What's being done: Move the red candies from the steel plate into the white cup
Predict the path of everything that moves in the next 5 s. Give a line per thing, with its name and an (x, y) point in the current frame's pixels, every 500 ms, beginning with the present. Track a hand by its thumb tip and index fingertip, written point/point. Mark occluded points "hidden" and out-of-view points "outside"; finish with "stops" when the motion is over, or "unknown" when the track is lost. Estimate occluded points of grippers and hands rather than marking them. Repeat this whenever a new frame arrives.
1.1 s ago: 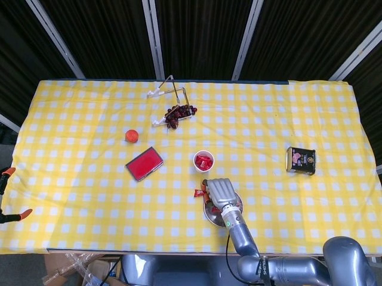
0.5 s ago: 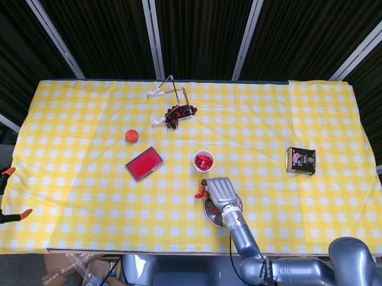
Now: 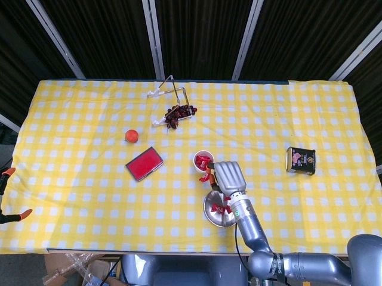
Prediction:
red wrapped candy: (205, 177) (208, 163) (206, 163) (203, 162) stops
right robot hand: (211, 175)/(208, 173) (215, 159)/(213, 157) (213, 163)/(209, 160) (208, 163)/(204, 139) (218, 179)/(214, 160) (228, 207)/(224, 194) (230, 212)/(226, 200) (230, 214)/(227, 202) (232, 214)/(230, 202) (232, 213)/(231, 204) (230, 209)/(229, 202)

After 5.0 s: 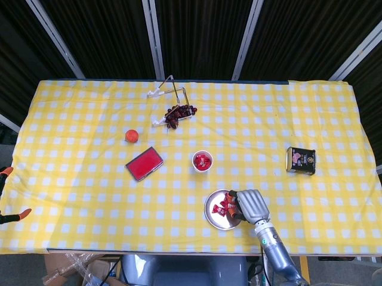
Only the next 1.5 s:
red wrapped candy: (231, 205) (221, 179) (213, 164) (209, 160)
right robot hand: (230, 209)/(229, 202) (219, 182)/(218, 175) (211, 167)/(210, 160) (208, 163)/(205, 153)

